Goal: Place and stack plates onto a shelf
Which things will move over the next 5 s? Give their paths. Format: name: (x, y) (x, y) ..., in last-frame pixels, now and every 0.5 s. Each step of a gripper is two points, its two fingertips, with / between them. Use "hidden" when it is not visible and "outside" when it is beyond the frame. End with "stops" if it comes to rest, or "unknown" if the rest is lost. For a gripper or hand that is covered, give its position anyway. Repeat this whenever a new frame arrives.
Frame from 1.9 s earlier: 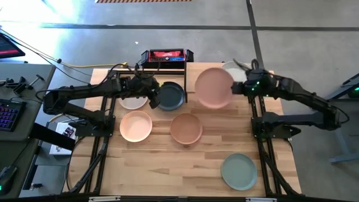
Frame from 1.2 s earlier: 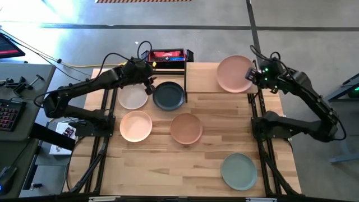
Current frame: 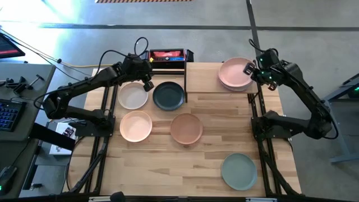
dark blue plate: (169, 96) (169, 96) (169, 96) (169, 96) (169, 96) (169, 96) (169, 97) (168, 97) (169, 109) (169, 123) (171, 130)
robot's left gripper: (152, 70)/(154, 74) (152, 70)/(154, 74) (152, 72)/(154, 75) (158, 87)/(159, 90) (164, 100)/(164, 104) (166, 107)/(165, 111) (165, 108)/(164, 111) (165, 110)/(165, 111) (163, 117)/(163, 117) (159, 136)/(159, 136) (157, 141)/(157, 141)
robot's right gripper: (251, 78)/(252, 78) (251, 81)/(254, 82) (243, 87)/(246, 88) (229, 93)/(231, 93) (226, 100)/(228, 100) (225, 105)/(227, 104) (225, 106)/(227, 106) (225, 106)/(227, 106) (225, 106)/(227, 105) (216, 116)/(218, 115) (201, 126)/(204, 125)

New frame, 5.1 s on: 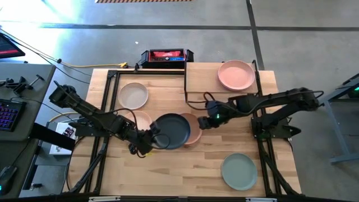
dark blue plate: (171, 131) (173, 131) (176, 128) (179, 127) (181, 127) (182, 125) (188, 118) (194, 111) (208, 93) (219, 80) (229, 66)
robot's left gripper: (156, 141)/(156, 141) (157, 140)/(157, 140) (162, 138)/(162, 138) (166, 137)/(166, 137) (167, 136)/(167, 137) (167, 138)/(166, 141) (170, 131)/(169, 136) (172, 117)/(173, 122) (170, 104)/(172, 108) (168, 95)/(170, 99) (162, 79)/(164, 83)
robot's right gripper: (200, 127)/(203, 126) (194, 128)/(197, 128) (194, 126)/(197, 126) (196, 126)/(198, 126) (196, 125)/(196, 125) (196, 125)/(196, 125) (201, 120)/(201, 120) (209, 103)/(209, 103) (224, 81)/(224, 81) (238, 67)/(238, 67) (245, 64)/(245, 64)

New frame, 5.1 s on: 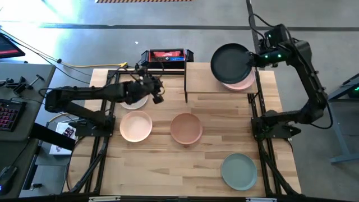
dark blue plate: (232, 63) (234, 65) (237, 67) (237, 68) (236, 70) (236, 72) stops
robot's left gripper: (160, 77)/(162, 81) (155, 69)/(158, 73) (153, 67)/(156, 71) (153, 66)/(155, 70) (152, 68)/(154, 72) (152, 68)/(154, 72) (152, 68)/(154, 72) (153, 69)/(155, 73) (153, 70)/(155, 74) (160, 84)/(161, 87) (167, 101)/(169, 104)
robot's right gripper: (247, 64)/(247, 64) (250, 69)/(250, 69) (249, 76)/(249, 76) (250, 79)/(250, 79) (248, 80)/(248, 80) (247, 80)/(249, 81) (245, 82)/(247, 84) (244, 87)/(247, 89) (242, 89)/(245, 91) (233, 100)/(235, 101) (227, 112)/(230, 111)

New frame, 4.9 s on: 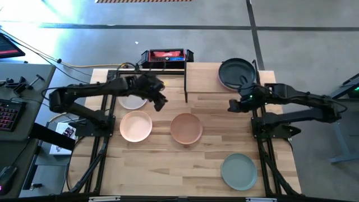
terracotta plate: (186, 128) (186, 128) (186, 128) (186, 128) (186, 128) (185, 132) (190, 123) (194, 109) (194, 99) (194, 88) (190, 100)
robot's left gripper: (166, 98)/(168, 101) (174, 111)/(176, 113) (174, 119)/(176, 121) (172, 118)/(175, 120) (172, 121)/(174, 123) (173, 123)/(173, 123) (181, 115)/(181, 115) (186, 80)/(186, 80) (183, 59)/(183, 59) (182, 75)/(182, 75) (180, 89)/(180, 89)
robot's right gripper: (228, 110)/(231, 110) (227, 115)/(230, 114) (228, 119)/(230, 117) (228, 119)/(230, 118) (228, 120)/(230, 118) (228, 119)/(230, 117) (228, 119)/(230, 117) (228, 118)/(230, 117) (227, 118)/(230, 116) (220, 101)/(222, 100) (215, 94)/(218, 93)

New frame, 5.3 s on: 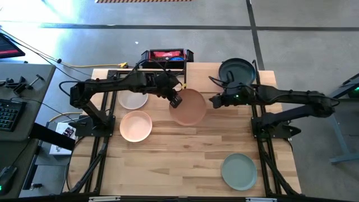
terracotta plate: (187, 107) (188, 106) (190, 104) (191, 105) (194, 100) (199, 90) (203, 77) (204, 72) stops
robot's right gripper: (210, 99)/(212, 98) (204, 102)/(207, 101) (205, 101)/(206, 101) (206, 101)/(206, 101) (207, 101)/(207, 101) (212, 93)/(212, 93) (219, 76)/(219, 76) (216, 71)/(216, 71) (220, 71)/(220, 71) (218, 71)/(218, 71) (217, 71)/(217, 71)

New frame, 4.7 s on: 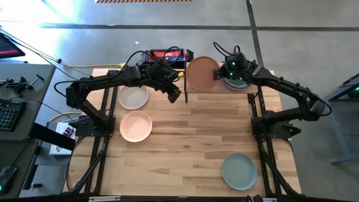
robot's left gripper: (179, 89)/(181, 92) (179, 89)/(181, 92) (179, 89)/(181, 92) (176, 91)/(178, 93) (168, 99)/(170, 101) (161, 105)/(163, 108) (150, 110)/(152, 113) (143, 118)/(145, 121) (151, 129)/(153, 131) stops
robot's right gripper: (217, 70)/(217, 70) (216, 70)/(217, 70) (215, 70)/(217, 69) (209, 93)/(211, 92) (204, 101)/(206, 100) (204, 95)/(206, 94) (202, 104)/(204, 103) (202, 109)/(204, 107) stops

